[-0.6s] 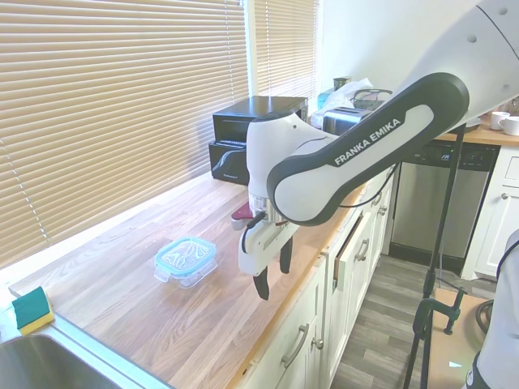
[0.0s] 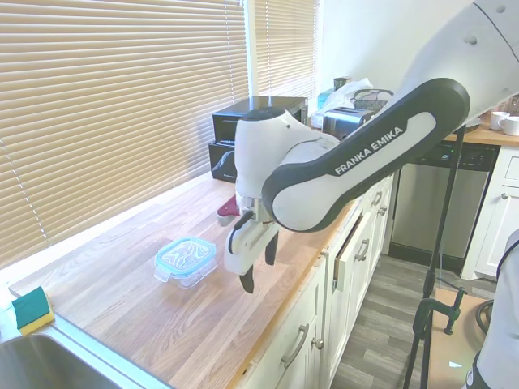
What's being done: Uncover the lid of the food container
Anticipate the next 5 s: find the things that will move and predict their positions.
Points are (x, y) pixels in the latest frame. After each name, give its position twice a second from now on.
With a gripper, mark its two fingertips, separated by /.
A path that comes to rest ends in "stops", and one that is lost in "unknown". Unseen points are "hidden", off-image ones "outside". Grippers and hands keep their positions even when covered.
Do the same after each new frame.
clear lid with blue rim: (186, 256) (186, 256) (186, 256) (186, 256) (186, 256) (186, 256) (186, 256) (186, 256) (188, 254) (190, 248) (193, 231)
robot gripper: (251, 293)/(271, 265) (211, 293)/(232, 263) (172, 293)/(193, 262) (150, 294)/(170, 260) (158, 291)/(176, 256) (163, 287)/(181, 252) (168, 294)/(182, 261) (171, 284)/(179, 265) (172, 281)/(179, 265) (173, 258)/(178, 248) (181, 221)/(186, 216)

